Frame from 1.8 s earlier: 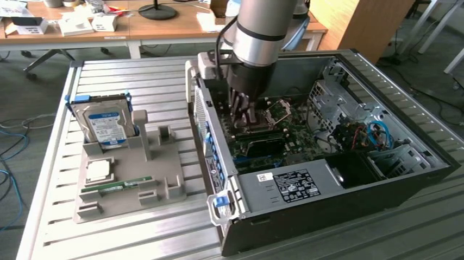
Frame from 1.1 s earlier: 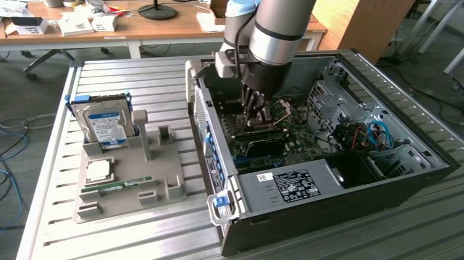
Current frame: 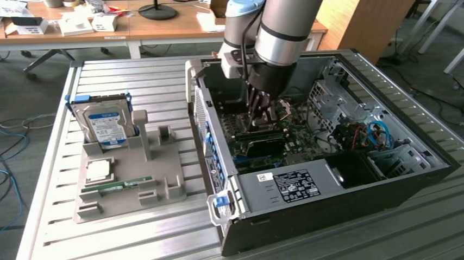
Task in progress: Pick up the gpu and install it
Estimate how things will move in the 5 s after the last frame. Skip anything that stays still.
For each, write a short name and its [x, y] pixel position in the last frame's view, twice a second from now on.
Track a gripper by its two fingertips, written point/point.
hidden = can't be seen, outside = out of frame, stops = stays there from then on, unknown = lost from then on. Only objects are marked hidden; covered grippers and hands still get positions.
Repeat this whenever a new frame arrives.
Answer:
gripper: [252, 129]/[252, 129] [254, 129]/[254, 130] [255, 130]/[255, 130] [256, 130]/[256, 131] [256, 131]/[256, 131] [257, 133]/[257, 133] [257, 134]/[257, 134] [256, 136]/[257, 136] stops

